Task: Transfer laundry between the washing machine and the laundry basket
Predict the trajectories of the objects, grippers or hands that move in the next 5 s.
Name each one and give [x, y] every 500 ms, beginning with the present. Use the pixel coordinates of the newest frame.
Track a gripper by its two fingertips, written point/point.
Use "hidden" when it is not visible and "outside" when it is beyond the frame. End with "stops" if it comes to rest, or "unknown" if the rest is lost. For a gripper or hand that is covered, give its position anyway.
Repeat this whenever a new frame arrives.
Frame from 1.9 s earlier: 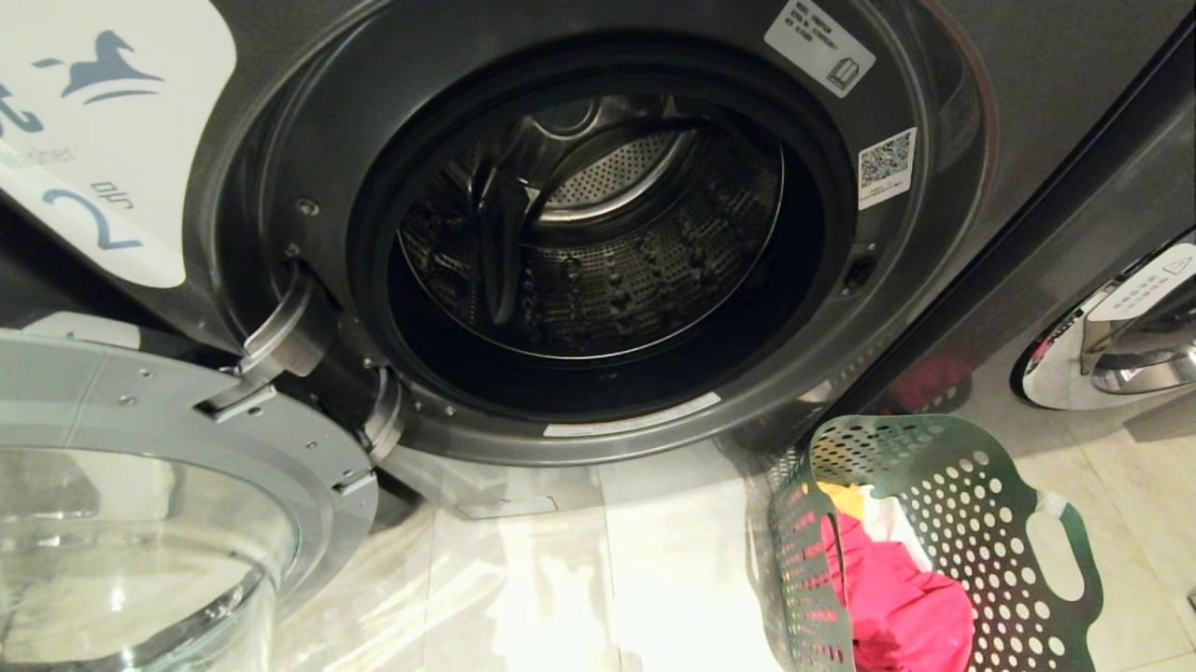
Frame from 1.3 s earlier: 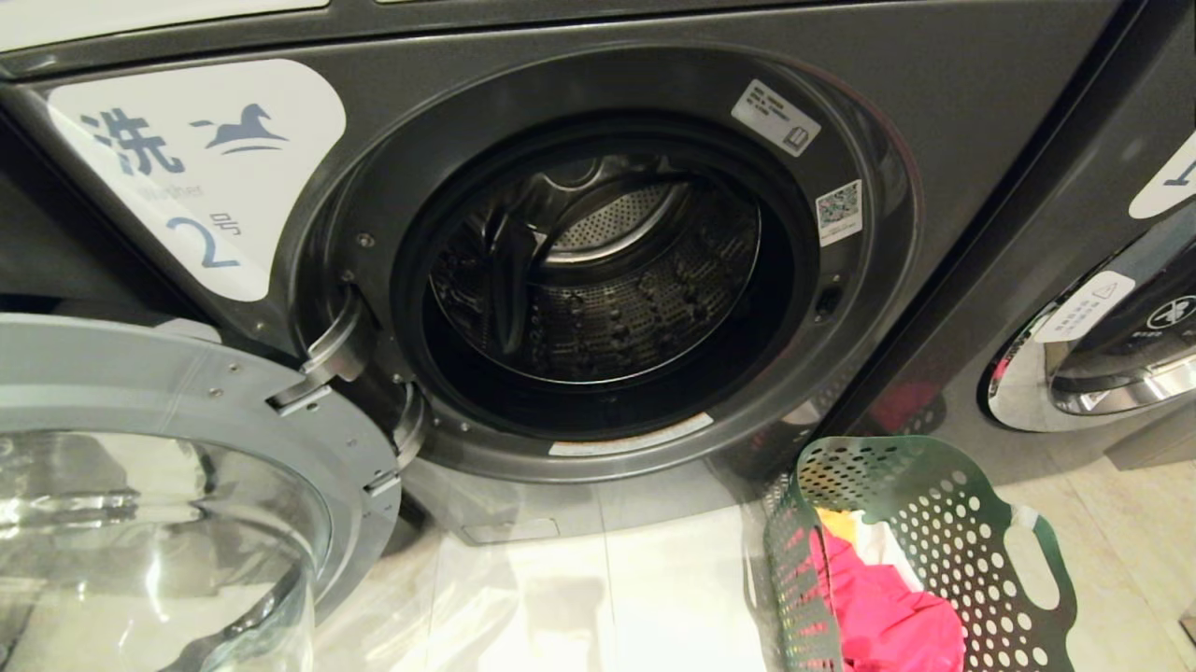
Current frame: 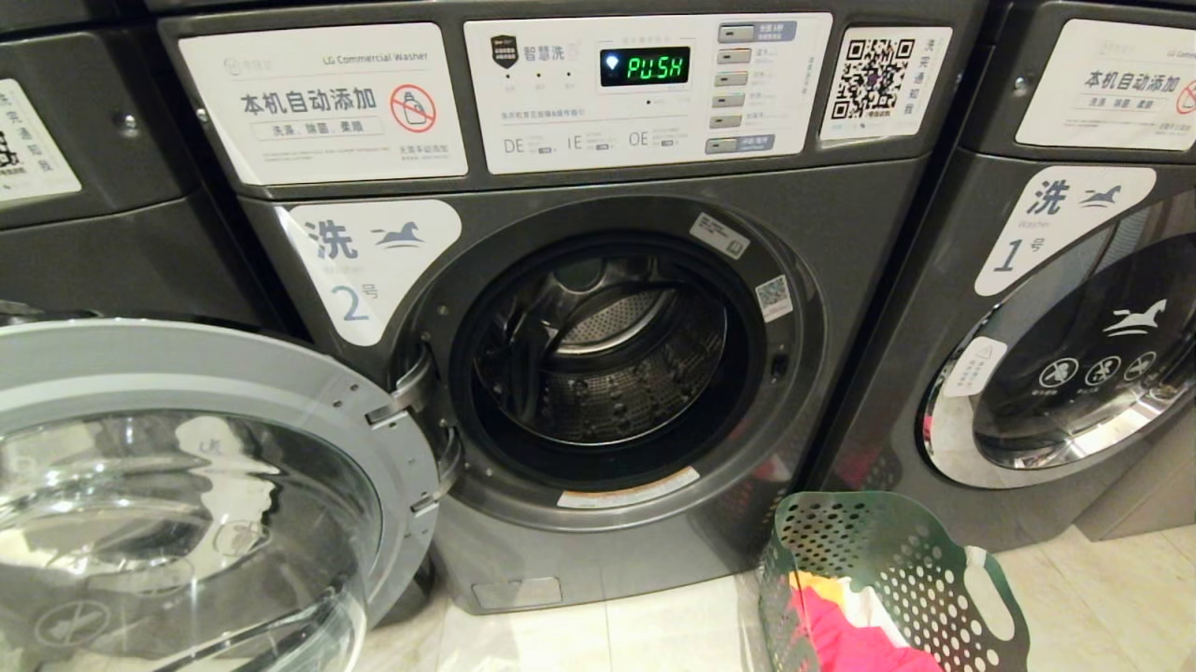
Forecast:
round washing machine door: [164, 526] [170, 516] [193, 484] [219, 445] [225, 433] [224, 437] [224, 435] [224, 435] [224, 435] [223, 437] [230, 459]
robot's left gripper: outside outside outside outside outside outside outside [44, 287]/[47, 286] [4, 225]/[8, 223] [35, 233]/[38, 231] [103, 290]/[106, 288]

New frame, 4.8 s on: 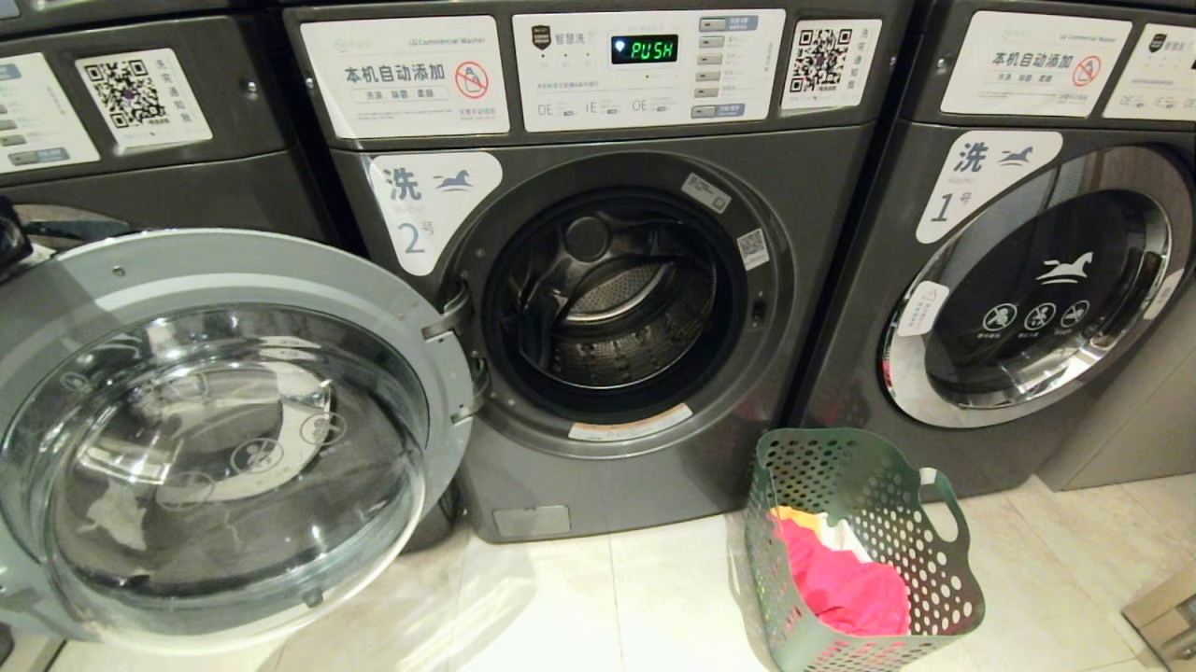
round washing machine door: [222, 441] [242, 486] [403, 430] [574, 367] [624, 318] [619, 309] stops
robot's left gripper: [81, 273]/[84, 272] [142, 311]/[145, 309] [294, 354]/[296, 352] [296, 133]/[300, 132] [120, 238]/[125, 238] outside outside outside outside outside outside
robot's right gripper: outside outside outside outside [1024, 445]/[1028, 444] [837, 364]/[839, 363] [782, 360]/[784, 359] [774, 333]/[776, 333] [763, 328]/[765, 327] [765, 345]/[767, 344] [889, 518]/[892, 516]

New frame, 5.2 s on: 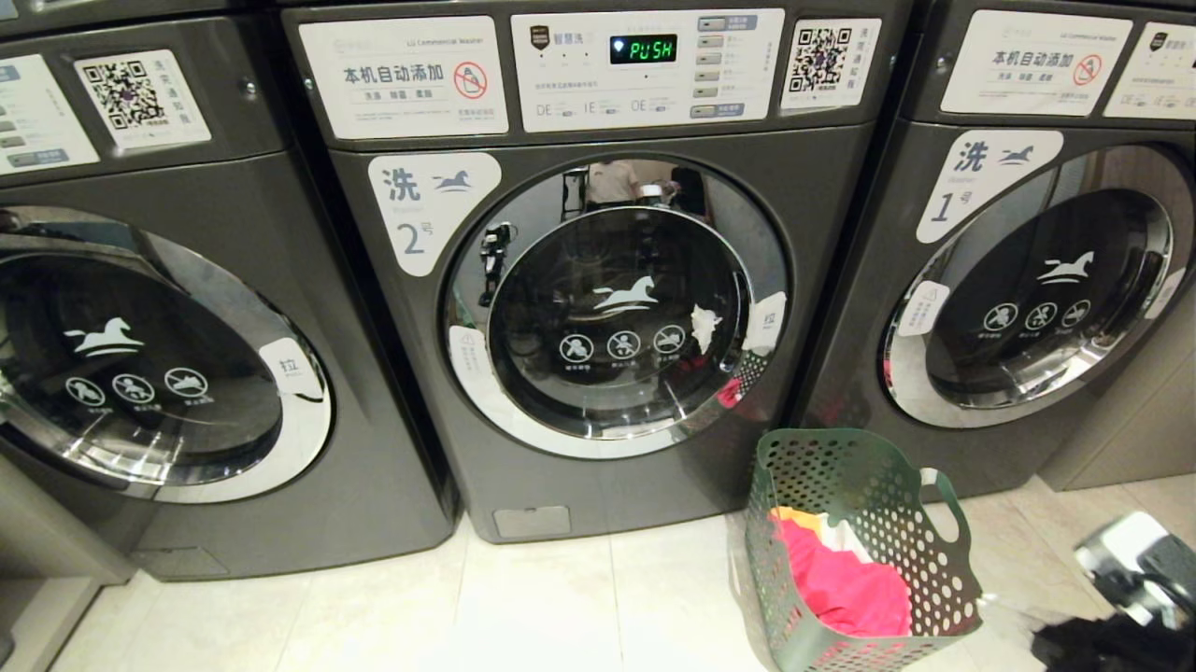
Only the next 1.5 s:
robot's right gripper: [981, 596]/[985, 594] outside outside outside

